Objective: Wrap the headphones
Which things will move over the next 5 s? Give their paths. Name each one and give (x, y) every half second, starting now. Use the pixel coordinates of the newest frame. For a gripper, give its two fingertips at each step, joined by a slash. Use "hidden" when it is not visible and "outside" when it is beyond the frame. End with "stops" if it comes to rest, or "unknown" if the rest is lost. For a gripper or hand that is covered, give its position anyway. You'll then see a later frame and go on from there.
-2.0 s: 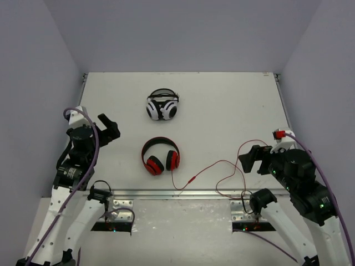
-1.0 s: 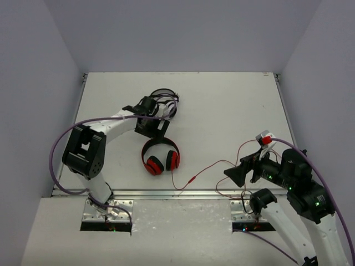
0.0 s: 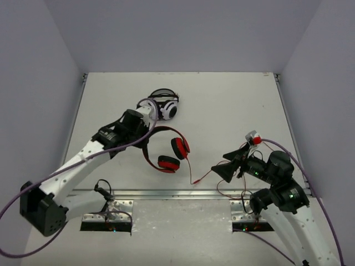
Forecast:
red headphones: (166, 150) (162, 142) (159, 134) (154, 123) (151, 131) (166, 150) (180, 165) (184, 169) (185, 168) (185, 160) (184, 134)
red headphone cable: (234, 169) (235, 167) (235, 165) (233, 163) (233, 160) (234, 160) (235, 162) (235, 162) (235, 162) (234, 161) (231, 159)
robot's left gripper: (147, 141)/(147, 141) (138, 137)/(139, 138) (138, 130)/(139, 130) (129, 120)/(130, 120) (125, 121)/(125, 121) (152, 136)/(152, 136) (166, 149)/(166, 149) (169, 152)/(169, 152) (170, 152)/(171, 152) (168, 140)/(169, 140) (165, 117)/(166, 117)
robot's right gripper: (212, 167)/(222, 156) (191, 169)/(193, 156) (183, 169)/(183, 165) (189, 174)/(189, 172) (202, 155)/(202, 155) (209, 132)/(209, 132) (203, 137)/(203, 137) (204, 132)/(204, 132) (191, 135)/(191, 135) (186, 136)/(187, 135) (176, 141)/(176, 140)

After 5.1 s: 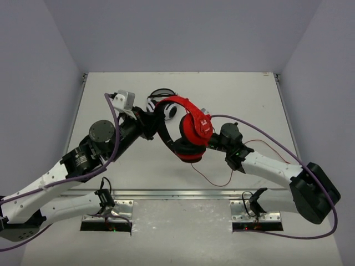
red headphones: (184, 130) (166, 100) (160, 80) (155, 84) (160, 118) (159, 128) (151, 121) (150, 113) (151, 120) (165, 147) (181, 167)
red headphone cable: (230, 158) (224, 155) (219, 139) (223, 143) (220, 161) (217, 170) (218, 167) (216, 162) (218, 157) (222, 157) (226, 162)
robot's left gripper: (163, 114)/(163, 114) (140, 101)/(141, 101) (134, 88)/(135, 88) (128, 91)/(129, 90) (133, 111)/(134, 111) (131, 118)/(132, 118) (124, 114)/(124, 114) (122, 109)/(123, 109) (119, 108)/(120, 107) (145, 132)/(146, 132) (166, 147)/(167, 148)
robot's right gripper: (175, 142)/(176, 141) (176, 151)/(176, 151) (174, 163)/(174, 163) (182, 160)/(190, 153) (189, 161)/(200, 144) (186, 149)/(191, 142) (188, 158)/(190, 154) (186, 158)/(187, 156) (193, 160)/(193, 160) (212, 127)/(212, 127) (207, 130)/(207, 130)

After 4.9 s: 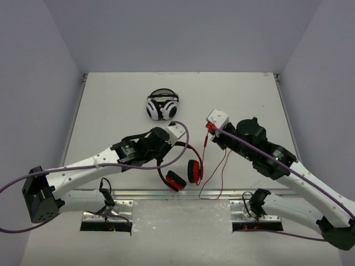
red headphones: (180, 167) (185, 170) (186, 168) (192, 156) (185, 136) (172, 105) (159, 83) (163, 90) (165, 135) (175, 149) (183, 152)
red headphone cable: (226, 162) (225, 162) (224, 161) (227, 159) (224, 156) (217, 147) (203, 136) (197, 134) (192, 149) (201, 149) (206, 148)
robot's left gripper: (166, 147)/(166, 148) (171, 152)/(171, 153) (169, 147)/(170, 147) (175, 133)/(175, 134) (164, 120)/(164, 120) (155, 102)/(155, 102) (137, 94)/(138, 93) (134, 94)/(134, 94) (143, 136)/(144, 136) (152, 140)/(152, 140) (161, 141)/(161, 142)
robot's right gripper: (209, 129)/(209, 129) (207, 125)/(207, 125) (198, 134)/(198, 134) (184, 137)/(185, 136) (179, 136)/(179, 136) (175, 145)/(175, 145) (169, 162)/(169, 162) (165, 167)/(165, 167) (177, 154)/(177, 154) (192, 126)/(192, 126) (200, 115)/(200, 115)

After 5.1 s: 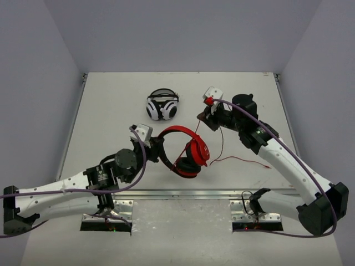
red headphones: (185, 152) (181, 129) (179, 86) (177, 77) (172, 116) (173, 149) (179, 161) (180, 147) (184, 120) (180, 104) (182, 108)
red headphone cable: (207, 147) (191, 135) (183, 113) (180, 112) (180, 132) (183, 147) (186, 151) (188, 140) (184, 120) (180, 109) (181, 114)
robot's left gripper: (163, 138)/(163, 138) (162, 115)/(163, 115) (153, 84)/(154, 84) (145, 79)/(145, 78) (145, 120)/(146, 120) (153, 144)/(154, 144) (160, 147)/(161, 148) (157, 135)/(158, 135) (159, 106)/(159, 106) (153, 106)/(153, 106) (155, 107)/(155, 107)
robot's right gripper: (198, 116)/(198, 116) (184, 126)/(184, 125) (179, 144)/(179, 144) (174, 162)/(174, 162) (177, 151)/(177, 151) (193, 132)/(193, 132) (205, 117)/(205, 117) (204, 124)/(204, 124) (187, 139)/(187, 139) (179, 150)/(179, 150) (165, 158)/(165, 158)

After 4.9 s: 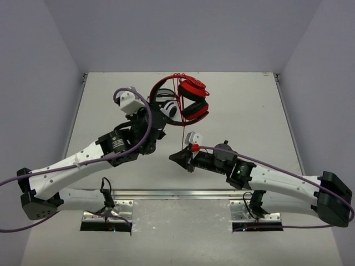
red headphones: (181, 100) (184, 128) (185, 153) (187, 164) (188, 170) (186, 169) (184, 169) (183, 168) (180, 164) (177, 162) (173, 162)
red headphone cable: (180, 108) (182, 131) (183, 154) (184, 164) (184, 170) (183, 169) (182, 167) (182, 166) (179, 162) (176, 159) (173, 160)
robot's left gripper: (154, 106)/(155, 105) (156, 122)/(156, 122) (166, 145)/(166, 145) (169, 149)/(169, 149) (173, 155)/(174, 155) (169, 158)/(170, 158) (165, 157)/(165, 157) (163, 156)/(164, 157) (162, 152)/(163, 152) (163, 149)/(163, 149) (166, 143)/(166, 143)
robot's right gripper: (169, 157)/(169, 157) (172, 159)/(172, 159) (175, 176)/(175, 176) (182, 170)/(182, 170) (181, 175)/(181, 175) (187, 165)/(187, 164) (189, 162)/(190, 162) (192, 160)/(193, 156) (196, 149)/(201, 140) (196, 138)/(205, 129) (204, 152)/(212, 142)

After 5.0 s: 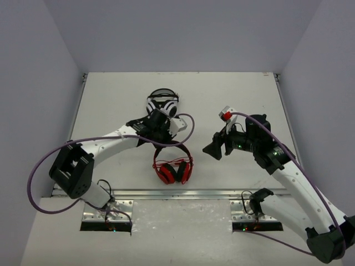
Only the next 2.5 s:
red headphones: (173, 163) (166, 151) (163, 151) stops
red headphone cable: (173, 161) (166, 148) (163, 147) stops
robot's left gripper: (165, 145)/(166, 145) (161, 137)/(161, 138) (159, 138)/(159, 139) (157, 132)/(161, 137) (148, 108)/(161, 120) (95, 125)/(117, 118)
robot's right gripper: (203, 149)/(212, 139) (203, 164)/(210, 154) (202, 165)/(208, 154) (203, 165)/(208, 155) (203, 163)/(212, 151) (229, 141)/(249, 137)

